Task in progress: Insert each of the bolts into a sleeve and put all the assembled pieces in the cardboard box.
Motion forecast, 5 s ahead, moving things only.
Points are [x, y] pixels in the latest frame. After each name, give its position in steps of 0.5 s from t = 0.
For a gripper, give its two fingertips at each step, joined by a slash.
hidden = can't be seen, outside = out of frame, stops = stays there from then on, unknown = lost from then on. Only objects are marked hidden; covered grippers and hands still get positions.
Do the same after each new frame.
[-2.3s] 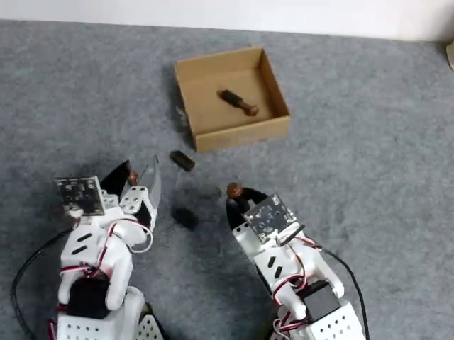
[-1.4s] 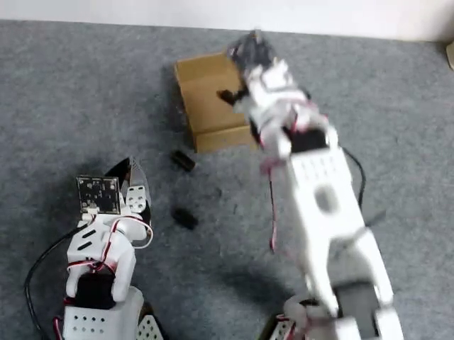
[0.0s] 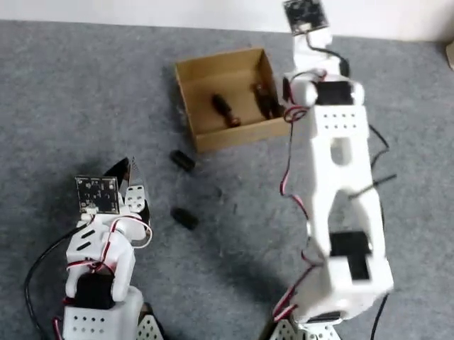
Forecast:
copper bolt: [226, 111] [208, 116] [198, 120] stops
black sleeve: [221, 106] [205, 108] [196, 113] stops
black sleeve: [184, 218] [184, 218] [184, 218] hidden hidden hidden hidden [240, 209] [264, 219] stops
left gripper: [127, 158]/[133, 157] [108, 157]/[114, 158] [73, 160]/[79, 159] [55, 162]/[61, 160] [55, 162]/[61, 160] [57, 162]/[63, 160] [68, 162]/[74, 161] [83, 159]/[90, 160] [109, 167]/[121, 167] [127, 182]/[143, 182] [124, 185]/[142, 185]
right gripper: [278, 108]/[302, 96] [221, 173]/[234, 158] [186, 212]/[200, 196] [173, 223]/[193, 206] [173, 227]/[191, 211] [181, 222]/[193, 210] [200, 212]/[210, 200] [231, 211]/[240, 199] [253, 218]/[264, 208] stops

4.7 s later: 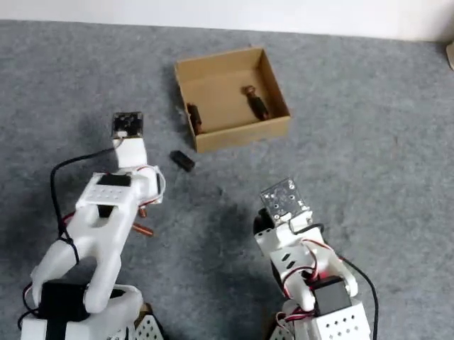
copper bolt: [136, 193] [136, 193] [146, 191] [156, 190] [157, 190] [160, 178] [164, 162] [172, 152] [199, 163] [222, 177] [216, 177]
black sleeve: [266, 221] [264, 222] [264, 222] [264, 222] [264, 222] [258, 220] [250, 218] [242, 214] [230, 206] [232, 206] [242, 195]
left gripper: [130, 187]/[148, 188] [120, 184]/[139, 183] [128, 183]/[147, 181] [134, 177]/[155, 176] [146, 179]/[166, 179] [154, 171]/[171, 171] [159, 159]/[175, 160] [169, 149]/[183, 151] [193, 152]/[210, 150] [216, 168]/[232, 169] [211, 171]/[226, 169]
right gripper: [255, 220]/[265, 210] [254, 221]/[264, 211] [253, 222]/[263, 211] [253, 222]/[263, 211] [253, 222]/[263, 211] [247, 219]/[257, 209] [238, 216]/[249, 206] [229, 212]/[241, 202] [217, 205]/[231, 193] [221, 204]/[233, 193] [229, 193]/[243, 183]

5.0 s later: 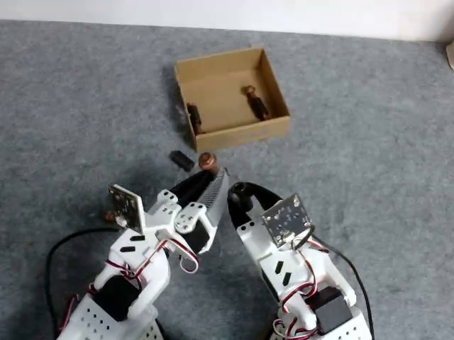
copper bolt: [216, 177] [219, 169] [217, 177] [223, 193] [225, 199] [229, 206] [233, 215] [233, 215] [233, 215] [246, 189] hidden
black sleeve: [242, 195] [236, 205] [237, 205] [238, 208] [235, 211] [233, 214] [233, 216] [233, 216] [233, 216] [246, 189] [226, 126]
left gripper: [211, 171]/[226, 169] [211, 169]/[228, 164] [211, 174]/[224, 171] [218, 187]/[232, 184] [221, 194]/[234, 192] [216, 195]/[238, 197] [207, 191]/[247, 200] [198, 183]/[232, 191] [165, 164]/[178, 165] [139, 151]/[145, 149] [127, 148]/[132, 146]
right gripper: [229, 193]/[243, 183] [223, 203]/[237, 191] [224, 202]/[238, 191] [225, 204]/[238, 193] [223, 207]/[236, 196] [220, 209]/[234, 199] [219, 210]/[233, 199] [218, 211]/[233, 199] [218, 211]/[233, 200] [230, 184]/[246, 173] [213, 124]/[226, 113]

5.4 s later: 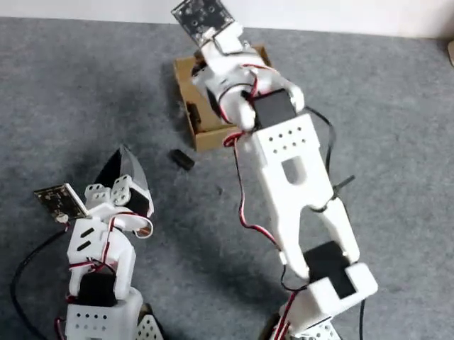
black sleeve: [202, 70] hidden hidden hidden hidden [222, 110] stops
left gripper: [119, 147]/[123, 144] [120, 147]/[124, 145] [120, 147]/[125, 145] [104, 150]/[109, 147] [65, 160]/[70, 156] [21, 171]/[26, 166] [21, 171]/[26, 166] [21, 171]/[26, 166] [41, 178]/[49, 171] [66, 186]/[78, 178] [91, 198]/[107, 187]
right gripper: [193, 71]/[204, 61] [196, 83]/[214, 69] [199, 95]/[224, 76] [180, 141]/[202, 123] [171, 162]/[192, 143] [166, 174]/[187, 154] [168, 174]/[187, 155] [172, 170]/[186, 154] [204, 159]/[216, 147] [241, 149]/[253, 138] [278, 141]/[289, 131]

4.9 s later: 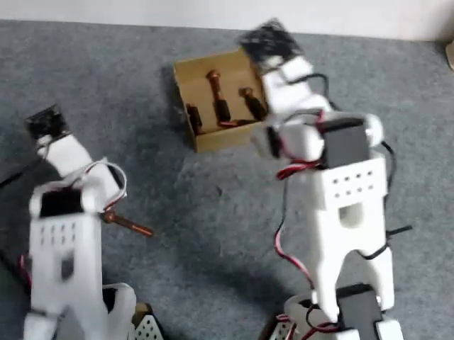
copper bolt: [127, 223] [127, 223] [127, 223] [127, 223] [127, 223] [123, 230] [100, 161] [69, 119] [104, 156] [182, 162] [213, 179]
black sleeve: hidden hidden hidden hidden hidden hidden hidden [274, 190] [243, 203] [226, 210] [225, 209]
left gripper: [87, 193]/[101, 183] [108, 218]/[131, 205] [117, 229]/[138, 215] [118, 229]/[135, 217] [115, 226]/[125, 215] [111, 227]/[119, 219] [92, 155]/[104, 150] [64, 110]/[79, 110] [100, 151]/[115, 150] [170, 154]/[189, 151] [202, 169]/[220, 167]
right gripper: [271, 140]/[282, 130] [305, 144]/[317, 134] [320, 145]/[331, 136] [322, 147]/[333, 138] [324, 147]/[336, 138] [325, 148]/[336, 139] [296, 164]/[308, 152] [259, 186]/[275, 175] [228, 198]/[243, 186] [211, 206]/[226, 193] [211, 205]/[227, 192]

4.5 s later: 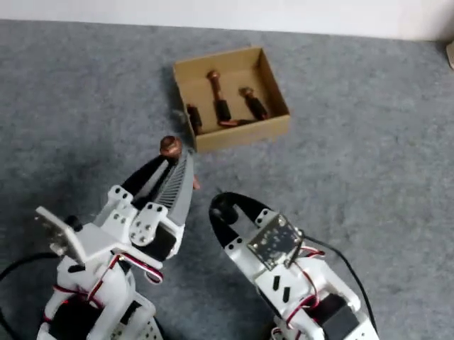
copper bolt: [182, 162] [213, 179] [211, 171] [214, 175] [208, 167] [209, 168] [214, 173] [227, 186] [236, 199] [235, 202] [234, 203]
black sleeve: [226, 210] [225, 209] [228, 206] [230, 204] [229, 203] [229, 203] [233, 199] [236, 199] [237, 200] [235, 202] [234, 203]
left gripper: [170, 154]/[189, 151] [202, 169]/[220, 167] [200, 161]/[217, 159] [205, 166]/[221, 164] [195, 159]/[213, 154] [196, 160]/[214, 154] [203, 166]/[220, 161] [217, 180]/[232, 175] [217, 179]/[248, 186] [199, 170]/[237, 174] [174, 156]/[200, 154]
right gripper: [211, 206]/[226, 193] [211, 205]/[227, 192] [214, 201]/[228, 189] [215, 200]/[230, 188] [215, 200]/[230, 187] [215, 199]/[231, 187] [219, 195]/[233, 183] [222, 195]/[237, 183] [223, 195]/[238, 183] [221, 197]/[237, 185] [219, 198]/[235, 186]

